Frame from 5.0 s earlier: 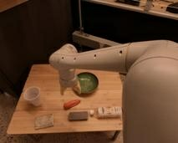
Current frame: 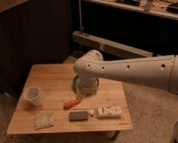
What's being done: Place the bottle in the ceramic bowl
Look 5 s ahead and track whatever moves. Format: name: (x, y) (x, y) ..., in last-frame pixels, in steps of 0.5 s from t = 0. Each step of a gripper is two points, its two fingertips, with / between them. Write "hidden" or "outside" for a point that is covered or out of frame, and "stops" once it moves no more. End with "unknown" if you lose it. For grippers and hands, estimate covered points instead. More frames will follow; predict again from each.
robot's right gripper: (77, 102)/(92, 93) (80, 103)/(94, 93) (83, 105)/(95, 93) (84, 106)/(94, 92) (86, 106)/(94, 92) (87, 107)/(94, 91) (89, 107)/(94, 91) (90, 108)/(93, 91) (90, 109)/(93, 93) (90, 110)/(93, 94) (92, 111)/(93, 94)

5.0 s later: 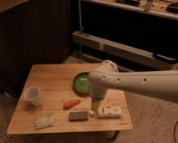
robot's right gripper: (92, 111)/(93, 94) (93, 112)/(94, 95) (95, 113)/(95, 96) (96, 114)/(96, 98) (97, 116)/(97, 99) (98, 116)/(97, 99) (99, 117)/(97, 100) (99, 118)/(98, 101) (100, 118)/(98, 102) stops

